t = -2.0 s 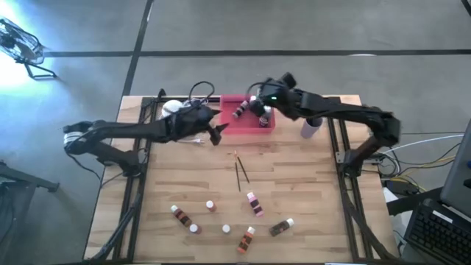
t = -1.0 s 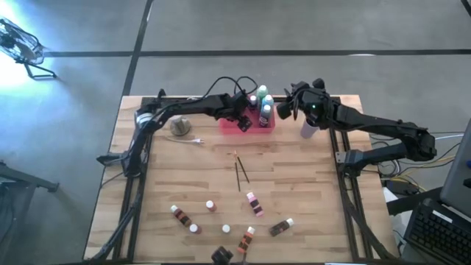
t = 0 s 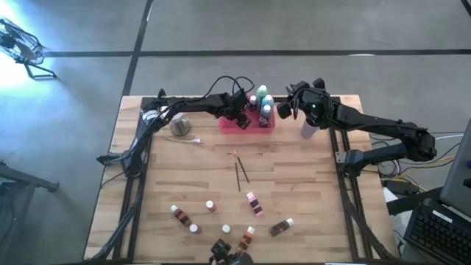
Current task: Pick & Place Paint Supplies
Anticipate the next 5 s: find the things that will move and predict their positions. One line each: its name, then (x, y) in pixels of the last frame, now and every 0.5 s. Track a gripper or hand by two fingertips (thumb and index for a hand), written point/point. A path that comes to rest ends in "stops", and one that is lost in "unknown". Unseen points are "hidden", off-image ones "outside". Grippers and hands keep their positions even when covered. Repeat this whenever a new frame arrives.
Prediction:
small pink paint bottle with white cap: hidden hidden hidden (241, 104) (242, 109) (243, 115) (244, 117) (245, 119) (247, 121) stops
robot's left gripper: (233, 111)/(242, 118) (236, 112)/(241, 116) (234, 110)/(238, 113) (234, 107)/(238, 111) (239, 109)/(241, 115) (241, 117)/(241, 124) (241, 118)/(242, 125) (241, 119)/(242, 125) stops
robot's right gripper: (286, 88)/(289, 86) (285, 90)/(289, 87) (284, 91)/(289, 87) (284, 94)/(287, 92) (266, 104)/(268, 100) (259, 114)/(262, 105) (248, 120)/(250, 109) (242, 118)/(244, 110) (249, 118)/(251, 109) (254, 120)/(256, 111) (252, 125)/(254, 114)

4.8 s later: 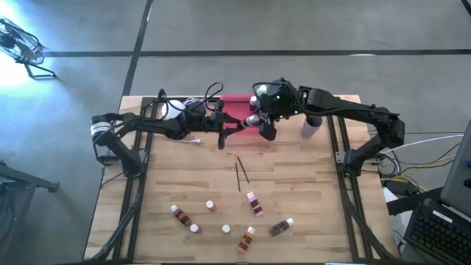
small pink paint bottle with white cap: (249, 122) (249, 122) (249, 121) (249, 121) hidden hidden hidden hidden hidden hidden (245, 101)
hand on the right: outside outside outside outside outside outside (267, 256)/(270, 245) (270, 255)/(272, 243) (271, 254)/(273, 241) (271, 254)/(273, 239) (271, 252)/(274, 234)
robot's left gripper: (243, 122)/(243, 128) (243, 122)/(243, 128) (243, 122)/(243, 128) (242, 119)/(243, 129) (235, 105)/(239, 119) stops
robot's right gripper: (252, 124)/(255, 114) (252, 123)/(254, 115) (252, 122)/(253, 117) (255, 120)/(256, 115) (248, 111)/(250, 107) (245, 103)/(247, 99) (245, 102)/(246, 98) (247, 100)/(248, 96) (246, 102)/(247, 97) (247, 104)/(248, 99) (247, 103)/(249, 95)

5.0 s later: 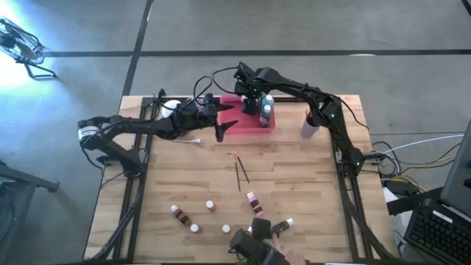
robot's left gripper: (234, 107)/(238, 120) (234, 107)/(238, 120) (234, 111)/(237, 124) (231, 123)/(232, 137) (228, 142)/(225, 155) (235, 150)/(231, 161) (236, 146)/(231, 156) (236, 142)/(232, 152) (237, 141)/(233, 151) (236, 142)/(233, 151) (235, 148)/(234, 151)
robot's right gripper: (247, 103)/(249, 95) (244, 100)/(246, 90) (257, 112)/(259, 106) (267, 128)/(267, 126) (259, 127)/(259, 127) stops

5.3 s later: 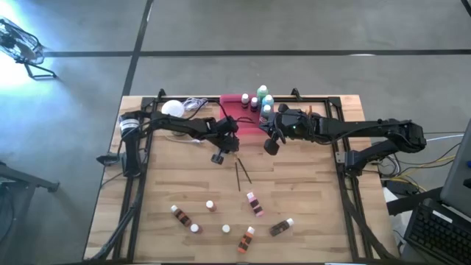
robot's left gripper: (234, 150)/(234, 150) (233, 152)/(233, 152) (235, 151)/(235, 151) (236, 153)/(236, 153) (239, 152)/(239, 152) (239, 152)/(239, 152) (240, 152)/(240, 152) (235, 155)/(234, 156) (236, 155)/(232, 161) (235, 155)/(230, 161) (232, 161)/(231, 163)
robot's right gripper: (259, 127)/(259, 127) (259, 127)/(259, 127) (260, 130)/(260, 130) (259, 156)/(259, 156) (249, 167)/(252, 163) (244, 171)/(248, 165) (247, 166)/(247, 165) stops

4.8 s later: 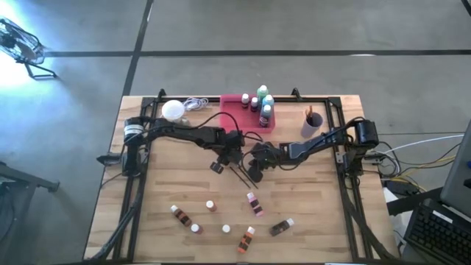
black paintbrush with orange bristles: (246, 174) (246, 174) (247, 173) (248, 172) (249, 172) (251, 170) (255, 167) (256, 166) (258, 166) (269, 163) (281, 155)
robot's left gripper: (233, 158)/(230, 162) (232, 162)/(232, 162) (233, 160)/(233, 160) (236, 156)/(236, 156) (235, 155)/(235, 155) (234, 153)/(234, 153) (240, 151)/(240, 151) (245, 148)/(245, 148) (244, 148)/(244, 149) (238, 131)/(237, 138) (261, 127)/(261, 135)
robot's right gripper: (249, 164)/(249, 164) (249, 164)/(249, 164) (243, 165)/(244, 163) (241, 166)/(244, 160) (243, 166)/(246, 161) (251, 159)/(255, 152) (251, 162)/(254, 156) (251, 162)/(254, 158) (253, 160)/(253, 160) (264, 157)/(264, 157) (273, 147)/(274, 147)

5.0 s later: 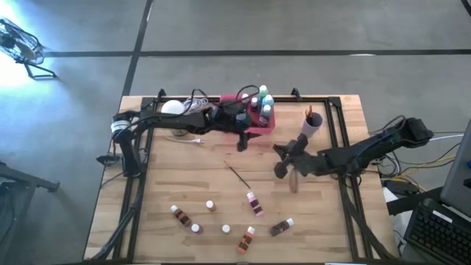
black paintbrush with orange bristles: (281, 155) (283, 148) (284, 145) (285, 144) (285, 144) (284, 144) (284, 145) (283, 147) (281, 148) (275, 150) (264, 155)
robot's left gripper: (261, 127)/(261, 135) (272, 124)/(272, 134) (274, 128)/(273, 137) (277, 128)/(276, 139) (278, 132)/(276, 142) (278, 134)/(277, 141) (278, 137)/(278, 137) (276, 142)/(276, 142) (275, 141)/(275, 141) (270, 143)/(270, 143) (263, 146)/(263, 146)
robot's right gripper: (273, 147)/(274, 147) (277, 144)/(277, 144) (277, 144)/(277, 143) (277, 142)/(277, 141) (277, 142)/(277, 142) (277, 142)/(277, 142) (277, 142)/(277, 142) (276, 145)/(277, 141) (274, 150)/(277, 143) (271, 153)/(273, 147) (263, 154)/(266, 147)

